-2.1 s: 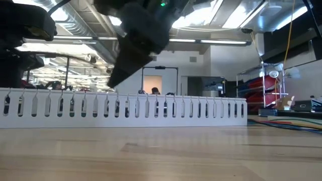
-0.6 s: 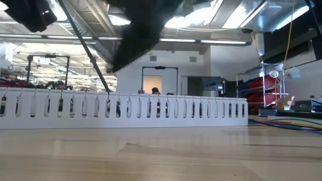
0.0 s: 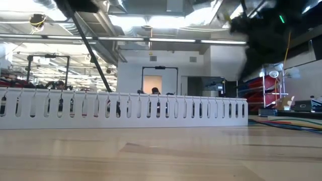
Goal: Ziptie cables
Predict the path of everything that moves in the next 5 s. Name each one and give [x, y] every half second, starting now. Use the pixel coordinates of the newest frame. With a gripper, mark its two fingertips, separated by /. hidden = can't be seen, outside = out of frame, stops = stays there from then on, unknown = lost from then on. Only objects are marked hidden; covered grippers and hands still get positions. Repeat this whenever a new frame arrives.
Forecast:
white slotted cable duct: [120, 110] [120, 110] [116, 110] [110, 110] stops
long white duct cover: [297, 121] [297, 121] [297, 121] [297, 121] [297, 121] [297, 121] [296, 121] [289, 120] [286, 120] stops
bundle of coloured wires: [282, 125] [282, 125] [279, 126] [272, 127] stops
black cable: [92, 53] [103, 51] [92, 52] [71, 52] stops
robot's left gripper: [100, 9]/outside outside [164, 58]/[165, 52] [160, 61]/[160, 58] [154, 59]/[150, 55] [149, 61]/[143, 57] [147, 62]/[141, 58] [148, 62]/[142, 58] [151, 60]/[147, 55] [157, 57]/[156, 50] [156, 56]/[155, 49]
robot's right gripper: [238, 83]/[238, 83] [241, 113]/[241, 113] [215, 113]/[215, 113] [255, 85]/[255, 85] [288, 101]/[298, 97] [274, 117]/[295, 116] [270, 123]/[291, 123] [266, 122]/[278, 122] [248, 108]/[253, 108] [246, 107]/[252, 105] [252, 108]/[259, 108]

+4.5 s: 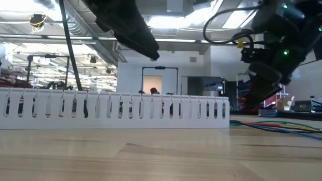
long white duct cover: [286, 120] [286, 120] [286, 120] [286, 120] [286, 120] [286, 120] [286, 120] [282, 118] [281, 118] [281, 117] [278, 116]
black cable: [71, 52] [71, 52] [71, 52] [71, 52] [71, 52] [71, 52] [71, 52] [71, 52] [76, 52] [80, 52] [68, 52]
robot's left gripper: [157, 57]/[156, 50] [156, 56]/[155, 49] [156, 57]/[155, 50] [156, 57]/[155, 50] [153, 60]/[152, 55] [154, 60]/[153, 55] [154, 59]/[154, 54] [167, 47]/[170, 37] [186, 85]/[192, 78] [193, 113]/[199, 112] [174, 123]/[171, 128]
robot's right gripper: [246, 107]/[252, 105] [252, 108]/[259, 108] [249, 120]/[256, 118] [244, 123]/[251, 117] [244, 120]/[252, 114] [250, 126]/[259, 124] [249, 124]/[257, 123] [244, 118]/[250, 118] [244, 115]/[250, 115] stops

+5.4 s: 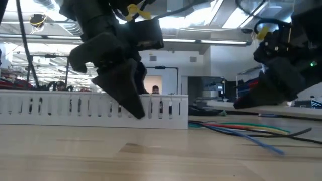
white slotted cable duct: [92, 109] [95, 110] [98, 110] [98, 110] [99, 110] [99, 110] [98, 110] [97, 110] [95, 110] [92, 110] [90, 110]
long white duct cover: [269, 109] [266, 104] [263, 100] [260, 98] [258, 96] [255, 100] [252, 104] [250, 105] [248, 105] [242, 102] [236, 100]
bundle of coloured wires: [241, 131] [247, 132] [254, 134] [255, 134] [255, 134] [255, 134] [255, 134] [253, 134] [250, 135] [246, 134] [243, 134]
black cable: [27, 52] [27, 52] [28, 52] [28, 52] [28, 52] [28, 52] [27, 52] [17, 52] [8, 53] [6, 55] [3, 57]
robot's left gripper: [139, 127]/[132, 133] [147, 125]/[138, 132] [180, 114]/[180, 117] [187, 116]/[189, 119] [187, 116]/[189, 119] [187, 116]/[189, 119] [187, 116]/[189, 119] [186, 117]/[188, 119] [188, 116]/[190, 118] [176, 84]/[174, 79] [151, 104]/[149, 104]
robot's right gripper: [237, 110]/[239, 111] [229, 98]/[228, 99] [229, 98]/[228, 99] [232, 90]/[225, 95] [235, 95]/[221, 99] [223, 105]/[212, 103] [210, 107]/[201, 106] [203, 114]/[193, 111] [191, 106]/[183, 105] [190, 106]/[183, 104] [189, 104]/[182, 103]

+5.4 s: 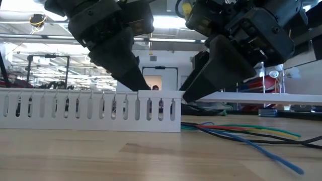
long white duct cover: [232, 98] [232, 98] [233, 98] [233, 98] [234, 98] [232, 98] [228, 98] [227, 96] [224, 96] [224, 96] [228, 96]
bundle of coloured wires: [240, 134] [241, 134] [242, 134] [243, 134] [244, 134] [243, 134] [241, 134] [241, 134] [235, 134] [238, 134] [247, 135]
black cable: [1, 58] [3, 56] [5, 54] [8, 52] [9, 52] [9, 52] [6, 52] [6, 52] [3, 55] [4, 53] [11, 52]
robot's left gripper: [136, 115]/[130, 117] [123, 73]/[109, 63] [130, 94]/[119, 86] [140, 105]/[132, 101] [139, 105]/[134, 103] [138, 107]/[133, 105] [137, 107]/[132, 106] [134, 111]/[128, 110] [114, 111]/[100, 109] [121, 110]/[110, 110] [127, 113]/[117, 113]
robot's right gripper: [186, 101]/[179, 100] [183, 99]/[177, 98] [184, 99]/[176, 98] [187, 102]/[178, 100] [178, 76]/[172, 82] [179, 81]/[177, 84] [158, 96]/[158, 97] [133, 101]/[133, 101] [134, 103]/[134, 103] [128, 101]/[128, 101] [117, 96]/[118, 96]

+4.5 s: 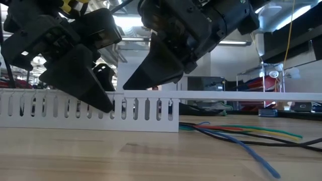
bundle of coloured wires: [238, 134] [247, 135] [248, 135] [249, 135] [247, 135] [246, 135] [244, 135] [244, 132] [238, 131] [231, 130] [225, 129]
black cable: [4, 53] [11, 52] [14, 52] [14, 52] [12, 52] [9, 52] [5, 53] [14, 52] [18, 50] [15, 50] [15, 51]
robot's left gripper: [121, 110]/[110, 110] [127, 113]/[117, 113] [127, 114]/[117, 114] [127, 118]/[117, 116] [135, 109]/[126, 107] [134, 110]/[124, 109] [133, 110]/[125, 108] [137, 108]/[131, 106] [127, 102]/[121, 99] [124, 104]/[118, 101] [125, 106]/[116, 104]
robot's right gripper: [128, 101]/[128, 101] [117, 96]/[118, 96] [150, 69]/[150, 69] [165, 86]/[165, 86] [164, 87]/[164, 87] [158, 96]/[158, 96] [129, 106]/[129, 107] [126, 110]/[126, 110] [118, 89]/[118, 89] [126, 76]/[126, 76] [145, 86]/[146, 86]

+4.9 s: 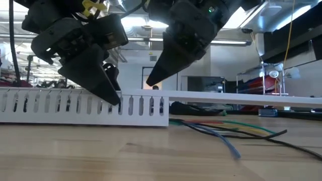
bundle of coloured wires: [226, 130] [223, 128] [221, 128] [228, 130] [233, 130] stops
black cable: [13, 50] [22, 52] [21, 52] [18, 52] [18, 52] [16, 52] [8, 52] [9, 52] [11, 52] [13, 52] [16, 52]
robot's left gripper: [125, 106]/[117, 104] [130, 107]/[124, 104] [113, 99]/[104, 95] [116, 105]/[111, 105] [117, 107]/[112, 108] [117, 107]/[111, 108] [117, 108]/[111, 109] [123, 104]/[117, 104] [123, 107]/[118, 105] [129, 107]/[123, 104] [127, 110]/[119, 107]
robot's right gripper: [149, 85]/[149, 85] [141, 86]/[141, 86] [144, 90]/[144, 90] [145, 90]/[145, 90] [152, 81]/[152, 81] [153, 97]/[153, 97] [134, 98]/[134, 98] [134, 103]/[135, 103] stops

